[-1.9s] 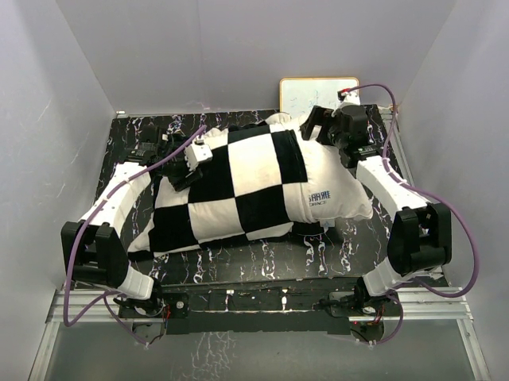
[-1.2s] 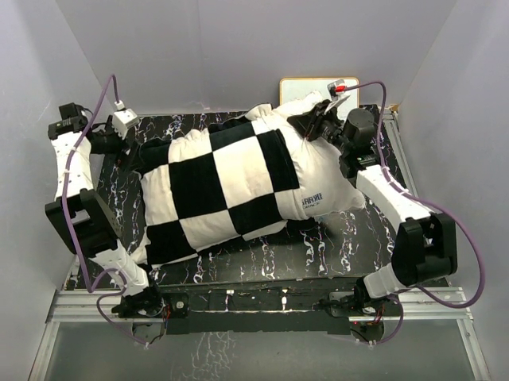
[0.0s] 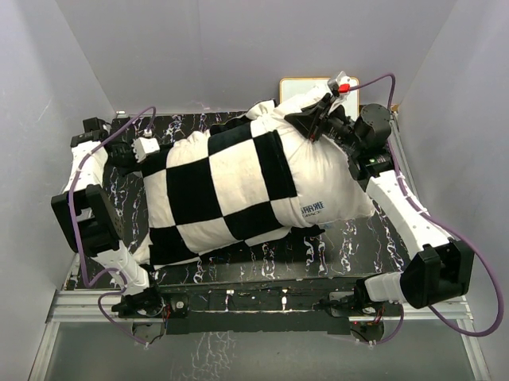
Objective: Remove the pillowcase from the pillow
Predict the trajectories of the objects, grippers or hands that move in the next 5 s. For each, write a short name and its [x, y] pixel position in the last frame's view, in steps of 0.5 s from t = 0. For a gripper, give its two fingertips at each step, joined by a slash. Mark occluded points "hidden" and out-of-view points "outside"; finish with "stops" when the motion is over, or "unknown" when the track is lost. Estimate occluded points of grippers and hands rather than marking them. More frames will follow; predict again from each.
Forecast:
white pillow: [255, 175] [256, 183] [252, 186] [231, 193] [211, 201] [218, 206] [223, 208] [225, 205] [226, 203] stops
black and white checkered pillowcase: [217, 189] [221, 191] [217, 194] [195, 202] [174, 211] [183, 211] [189, 211] [187, 212] [186, 212] [184, 210] [183, 208]
robot's left gripper: [141, 169]/[141, 170] [132, 168]/[132, 168] [105, 99]/[123, 114] [215, 95]/[230, 112] [224, 136]/[237, 150] [223, 153]/[227, 158] [198, 153]/[202, 159] [260, 156]/[251, 190] [267, 184]/[248, 212] [269, 197]/[254, 215] [247, 202]/[246, 205]
robot's right gripper: [285, 114]/[287, 113] [310, 134]/[313, 133] [295, 126]/[297, 125] [240, 130]/[243, 127] [246, 150]/[248, 148] [267, 163]/[269, 161] [299, 171]/[301, 170] [278, 148]/[281, 148] [269, 149]/[272, 148] [268, 151]/[271, 150] [286, 149]/[288, 149]

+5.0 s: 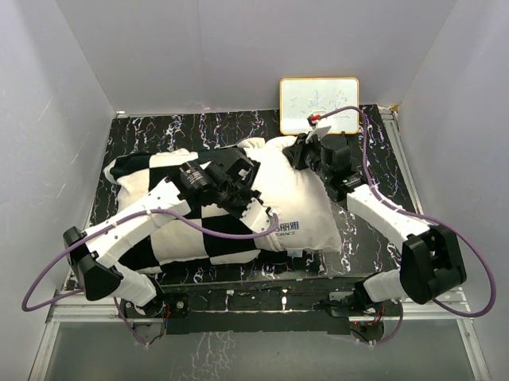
white pillow: [227, 202] [229, 201] [228, 202] [226, 199] [224, 195] [224, 192] [224, 189] [236, 179] [242, 176] [236, 184] [234, 189]
black and white checkered pillowcase: [183, 208] [180, 208] [180, 208] [178, 206] [177, 203] [176, 201] [175, 199] [188, 187] [195, 186] [188, 191] [185, 193]
robot's left gripper: [247, 203]/[246, 204] [228, 206]/[228, 207] [231, 207]/[231, 208] [256, 214]/[243, 235] [270, 246]/[248, 263] [279, 240]/[261, 254] [260, 228]/[255, 235] [244, 230]/[244, 231] [211, 238]/[204, 251] [245, 136]/[253, 158] [236, 148]/[246, 155]
robot's right gripper: [286, 149]/[288, 149] [285, 145]/[292, 144] [305, 151]/[330, 150] [293, 178]/[297, 179] [291, 161]/[293, 162] [288, 158]/[290, 159] [294, 154]/[296, 155] [307, 147]/[309, 148] [316, 128]/[318, 129] [299, 158]/[301, 157] [293, 171]/[312, 166]

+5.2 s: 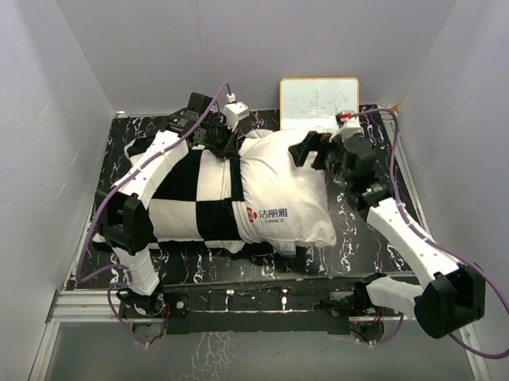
white pillow: [234, 190] [232, 195] [227, 187] [218, 184] [213, 186] [211, 187] [208, 189] [206, 190] [205, 191] [204, 192] [201, 194]
black and white checkered pillowcase: [184, 193] [182, 198] [176, 203] [166, 188] [160, 176] [157, 178] [153, 181] stops
robot's left gripper: [239, 158]/[239, 158] [234, 161]/[234, 162] [225, 159]/[226, 160] [221, 135]/[222, 136] [221, 173]/[222, 175] [221, 178]/[222, 179] [216, 180]/[217, 182] [216, 182]/[217, 183] [214, 181]/[215, 183] [210, 169]/[217, 179] [216, 144]/[230, 161]
robot's right gripper: [290, 147]/[315, 147] [278, 146]/[300, 153] [265, 126]/[267, 126] [278, 109]/[280, 108] [286, 149]/[310, 150] [283, 158]/[304, 162] [256, 155]/[268, 152] [252, 168]/[260, 159] [231, 181]/[243, 166] [243, 171]/[247, 167] [238, 176]/[241, 171]

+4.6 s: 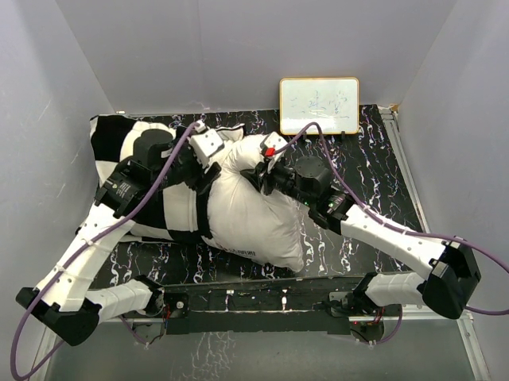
white pillow: [204, 192] [200, 194] [203, 194] [207, 194] [220, 187] [229, 176] [229, 173] [230, 172] [232, 170] [234, 169] [241, 161]
black and white checkered pillowcase: [152, 180] [150, 180] [152, 179] [159, 179] [167, 185] [176, 179] [172, 176] [173, 175] [177, 172] [182, 168] [195, 158]
robot's left gripper: [210, 157]/[222, 174] [218, 147]/[231, 164] [209, 140]/[217, 150] [195, 132]/[199, 137] [181, 120]/[199, 143] [227, 181]/[226, 214] [242, 216]/[225, 240] [252, 212]/[237, 229] [225, 224]/[224, 224] [182, 200]/[183, 220] [117, 124]/[143, 129]
robot's right gripper: [241, 171]/[245, 167] [238, 177]/[241, 172] [246, 180]/[249, 174] [258, 172]/[262, 167] [274, 152]/[278, 149] [278, 135]/[283, 134] [277, 133]/[282, 133] [278, 134]/[283, 134] [286, 133]/[290, 133] [290, 137]/[294, 137] [296, 123]/[299, 121]

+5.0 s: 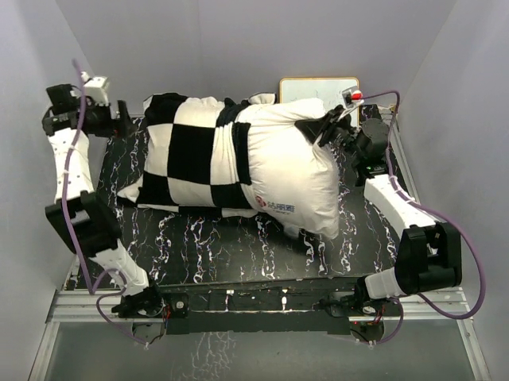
white pillow: [242, 160] [249, 157] [241, 161] [236, 165] [237, 167] [244, 170] [257, 175] [273, 180] [287, 180] stops
black and white checkered pillowcase: [196, 157] [198, 157] [191, 161] [185, 165] [185, 168] [185, 173] [200, 178] [219, 184] [238, 176] [243, 173] [242, 172]
robot's left gripper: [113, 126]/[138, 128] [128, 140]/[140, 128] [124, 119]/[130, 103] [138, 121]/[142, 105] [139, 108]/[139, 108] [111, 115]/[112, 114] [113, 126]/[114, 126] [128, 128]/[129, 128] [151, 145]/[166, 159] [162, 183]/[174, 201] [174, 194]/[181, 209]
robot's right gripper: [297, 121]/[300, 119] [297, 125]/[299, 121] [290, 131]/[291, 127] [279, 141]/[279, 136] [280, 144]/[281, 139] [289, 138]/[292, 135] [319, 132]/[322, 131] [342, 135]/[346, 136] [362, 138]/[367, 140] [359, 138]/[363, 140] [354, 137]/[358, 138]

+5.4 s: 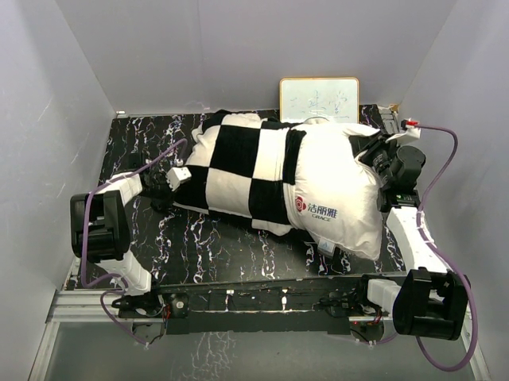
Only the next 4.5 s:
white pillow: [286, 177] [266, 176] [255, 175] [254, 175] [254, 175] [254, 173] [256, 168] [258, 163] [261, 163] [264, 166]
black and white checkered pillowcase: [241, 171] [220, 169] [206, 168] [205, 168] [207, 168] [207, 168] [209, 165] [212, 161] [216, 164] [221, 170]
robot's left gripper: [172, 201]/[173, 202] [137, 195]/[137, 196] [128, 198]/[128, 199] [134, 191]/[134, 192] [138, 195]/[139, 196] [142, 195]/[143, 195] [150, 195]/[151, 196] [132, 194]/[132, 195] [121, 191]/[122, 192] [100, 176]/[119, 193]
robot's right gripper: [351, 136]/[356, 137] [342, 137]/[344, 140] [325, 133]/[328, 135] [326, 131]/[352, 139] [328, 174]/[351, 182] [313, 200]/[329, 209] [282, 189]/[302, 194] [327, 174]/[329, 175] [348, 170]/[350, 172] [355, 163]/[357, 165]

